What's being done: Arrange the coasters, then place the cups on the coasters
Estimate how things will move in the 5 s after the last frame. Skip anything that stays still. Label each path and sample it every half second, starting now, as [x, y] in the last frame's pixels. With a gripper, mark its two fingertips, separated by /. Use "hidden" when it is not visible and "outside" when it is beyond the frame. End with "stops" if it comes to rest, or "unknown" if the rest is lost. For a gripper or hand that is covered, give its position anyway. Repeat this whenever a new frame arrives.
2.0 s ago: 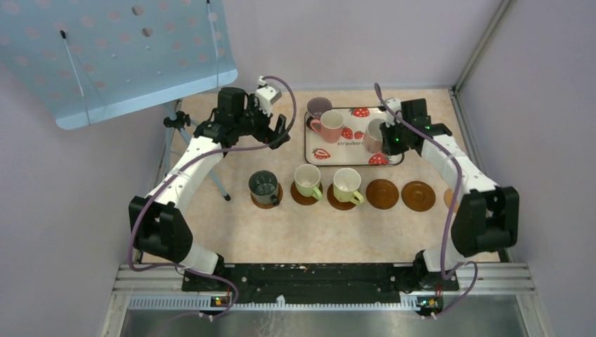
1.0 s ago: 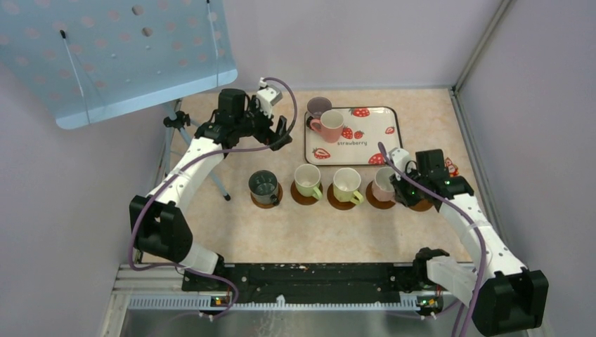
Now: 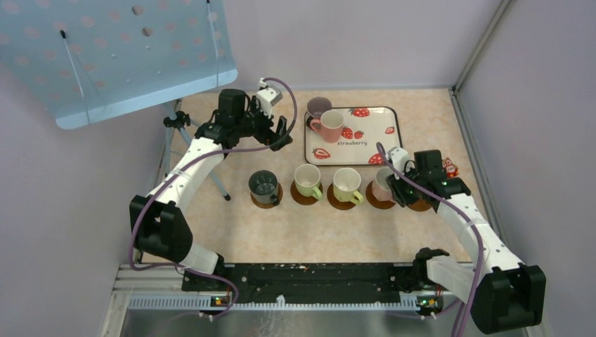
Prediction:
salmon pink mug: [330, 126] [330, 126] [330, 126] [330, 126] [332, 127] [337, 128] [342, 129] [346, 131] [346, 131] [346, 131] [350, 130]
robot's left gripper: [275, 125]/[292, 139] [275, 125]/[292, 140] [297, 121]/[309, 137] [315, 116]/[319, 136] [322, 124]/[325, 142] [333, 142]/[336, 155] [344, 142]/[350, 158] [315, 114]/[326, 131] [294, 114]/[308, 132] [289, 116]/[304, 133] [287, 118]/[303, 135]
robot's right gripper: [394, 197]/[402, 191] [388, 190]/[406, 175] [377, 155]/[396, 143] [375, 155]/[395, 146] [377, 154]/[397, 146] [377, 153]/[397, 145] [378, 150]/[399, 143] [361, 148]/[381, 142] [344, 145]/[364, 140] [345, 143]/[360, 140] [349, 141]/[353, 140]

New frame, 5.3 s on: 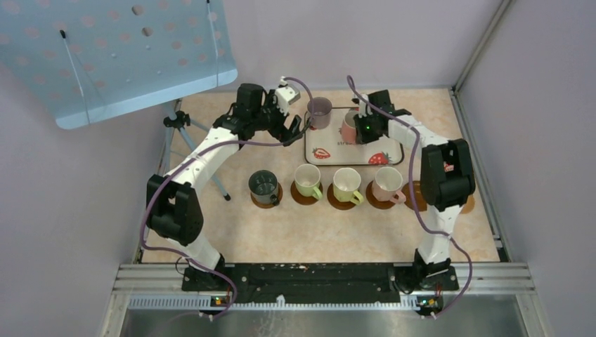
salmon pink mug: [353, 128] [401, 116] [421, 162] [424, 185] [425, 189] stops
robot's left gripper: [287, 118]/[302, 135] [289, 119]/[304, 137] [292, 120]/[306, 138] [291, 125]/[305, 142] [291, 123]/[305, 141] [291, 123]/[305, 141] [291, 123]/[305, 141] [291, 124]/[305, 141] [294, 118]/[308, 133] [302, 98]/[317, 107] [311, 104]/[325, 106]
robot's right gripper: [358, 141]/[360, 141] [403, 132]/[406, 131] [432, 182]/[435, 181] [431, 205]/[433, 204] [431, 206]/[433, 206] [430, 206]/[433, 206] [430, 205]/[433, 204] [421, 209]/[439, 204] [430, 184]/[452, 176] [435, 161]/[459, 155] [439, 152]/[465, 148]

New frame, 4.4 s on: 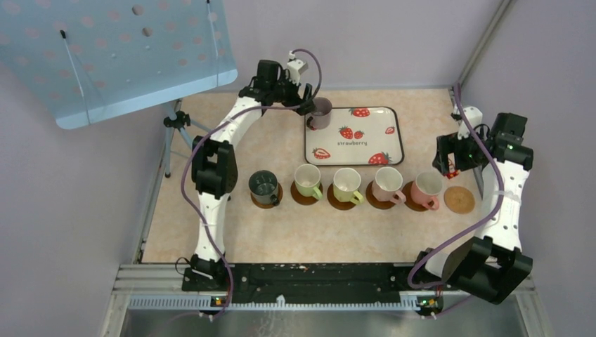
purple mug: [319, 113] [319, 113] [323, 114] [328, 117] [333, 119] [333, 119] [333, 119] [333, 119] [342, 118] [400, 110] [451, 129]
robot's left gripper: [301, 99]/[316, 109] [310, 105]/[324, 107] [317, 121]/[330, 118] [343, 128]/[357, 128] [334, 118]/[350, 123] [280, 112]/[299, 118] [266, 116]/[286, 122] [265, 118]/[286, 122] [266, 118]/[286, 123] [272, 117]/[291, 122] [288, 123]/[305, 130]
robot's right gripper: [434, 164]/[458, 157] [438, 155]/[463, 151] [439, 147]/[464, 143] [437, 144]/[461, 140] [405, 131]/[426, 123] [352, 128]/[368, 119] [336, 136]/[349, 129] [337, 130]/[343, 127] [343, 128]/[344, 127] [388, 108]/[390, 107] [470, 145]/[473, 145]

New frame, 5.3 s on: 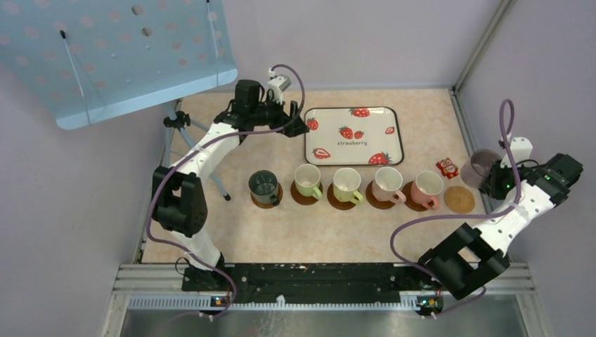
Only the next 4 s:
purple mug: [480, 169] [475, 180] [470, 191] [467, 194] stops
robot's left gripper: [293, 121]/[309, 129] [294, 114]/[311, 123] [297, 114]/[313, 124] [299, 114]/[315, 125] [300, 113]/[317, 124] [300, 113]/[317, 125] [297, 114]/[313, 127] [289, 123]/[305, 137] [271, 131]/[289, 145]
robot's right gripper: [484, 185]/[487, 185] [481, 207]/[484, 207] [476, 210]/[478, 210] [474, 210]/[476, 209] [473, 208]/[481, 206] [470, 205]/[487, 198] [469, 171]/[489, 162] [449, 152]/[468, 142] [394, 136]/[411, 125]

